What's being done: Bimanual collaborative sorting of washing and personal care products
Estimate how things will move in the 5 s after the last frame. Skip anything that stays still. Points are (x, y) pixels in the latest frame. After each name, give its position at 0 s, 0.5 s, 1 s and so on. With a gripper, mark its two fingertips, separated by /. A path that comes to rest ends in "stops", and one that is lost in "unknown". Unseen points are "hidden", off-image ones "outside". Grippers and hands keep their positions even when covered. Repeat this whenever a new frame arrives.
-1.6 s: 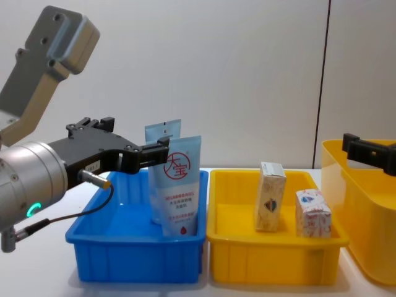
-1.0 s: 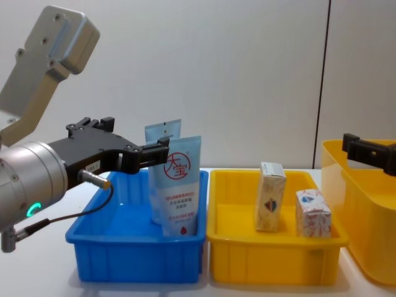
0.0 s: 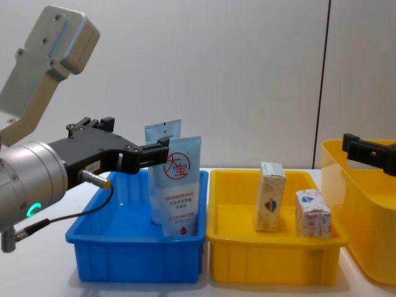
left gripper: (165, 149)/(110, 124) (164, 154)/(110, 131) (162, 158)/(111, 138) (160, 163)/(111, 145) (155, 166)/(112, 152) (163, 169)/(124, 157) (176, 171)/(140, 161) (187, 173)/(153, 164) (190, 177)/(157, 168) (193, 181)/(160, 172) (196, 181)/(164, 173)

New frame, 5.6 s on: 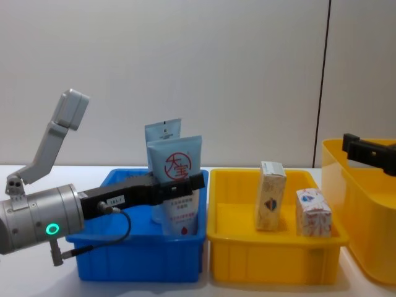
blue and white cleanser tube with red logo: (178, 192) (179, 197) (178, 197) (168, 182) (154, 143) (147, 111) (143, 84) (143, 75) (144, 72) stops
left gripper: (201, 181)/(171, 173) (199, 179)/(182, 174) (194, 175)/(186, 173) (183, 158)/(176, 155) (169, 117)/(162, 115) (161, 81)/(153, 80) (155, 50)/(148, 51) (156, 40)/(149, 42) (157, 37)/(149, 39) stops
right gripper: (347, 143)/(395, 135) (347, 143)/(395, 135) (347, 143)/(395, 135) (347, 143)/(395, 135) (347, 143)/(395, 135) (346, 143)/(395, 135) (345, 143)/(395, 135) (321, 135)/(376, 128) (269, 119)/(321, 112) (212, 109)/(264, 103) (171, 116)/(225, 107)

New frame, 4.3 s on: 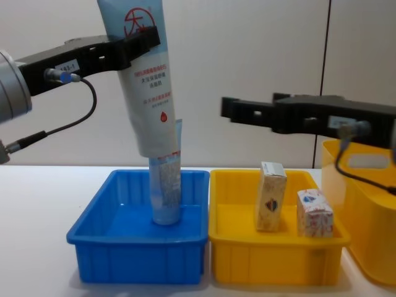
blue and white cleanser tube with red logo: (144, 71) (144, 71) (144, 71) (142, 72) (140, 72) (139, 72) (143, 73) (163, 73) (219, 66) (294, 54) (354, 40)
left gripper: (157, 36)/(149, 38) (157, 36)/(149, 38) (157, 36)/(149, 38) (157, 36)/(149, 38) (157, 36)/(149, 38) (157, 36)/(149, 38) (161, 35)/(145, 37) (170, 35)/(134, 35) (166, 38)/(118, 36) (149, 43)/(99, 40) (131, 47)/(80, 42)
right gripper: (226, 107)/(277, 101) (184, 114)/(238, 106) (143, 121)/(199, 110) (131, 119)/(180, 109) (120, 117)/(162, 108) (115, 114)/(144, 107) (125, 112)/(147, 107) (151, 109)/(172, 105) (206, 100)/(228, 96) (279, 88)/(301, 85) (337, 75)/(357, 72)

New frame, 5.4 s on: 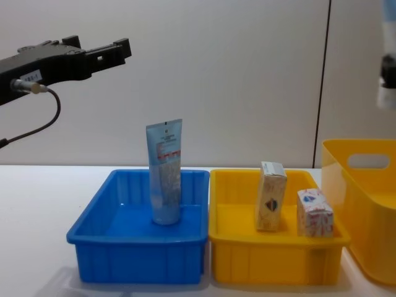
blue and white cleanser tube with red logo: (395, 32) hidden hidden hidden hidden (375, 181) (377, 189) (380, 200) (381, 204) stops
left gripper: (126, 48)/(74, 43) (124, 48)/(72, 43) (124, 48)/(72, 43) (124, 48)/(72, 43) (124, 48)/(72, 43) (124, 48)/(72, 43) (124, 48)/(72, 43) (124, 48)/(72, 43) (124, 48)/(72, 43) (137, 78)/(84, 68) (152, 114)/(98, 97)
right gripper: (384, 66)/(395, 64) outside outside outside outside outside outside outside outside (390, 146)/(395, 139) (374, 145)/(395, 138)

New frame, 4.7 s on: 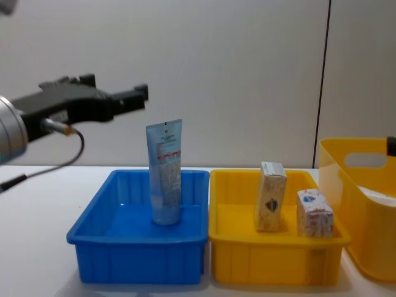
pink and white patterned soap box: (315, 223) (315, 223) (315, 223) (315, 223) (315, 223) (315, 223) (315, 223) (315, 223) (314, 223) (307, 222) (296, 221)
left gripper: (144, 93)/(90, 81) (157, 128)/(102, 108) (165, 149)/(110, 124) stops
right gripper: (390, 146)/(395, 139) (363, 144)/(395, 137) (344, 149)/(394, 141) (336, 164)/(388, 154) (328, 178)/(383, 168) (320, 200)/(376, 189) (303, 217)/(360, 206) (288, 224)/(345, 212) (277, 227)/(332, 216) (271, 228)/(319, 217) (277, 225)/(304, 217)

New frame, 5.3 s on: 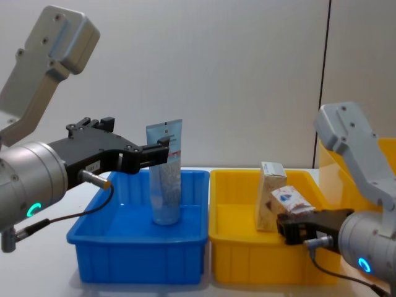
pink and white patterned soap box: (293, 220) (300, 159) (306, 98) (357, 66) hidden hidden hidden hidden hidden hidden hidden
right gripper: (280, 223)/(300, 217) (288, 157)/(309, 152) (296, 91)/(317, 87) (348, 56)/(370, 53) outside outside outside outside outside outside outside

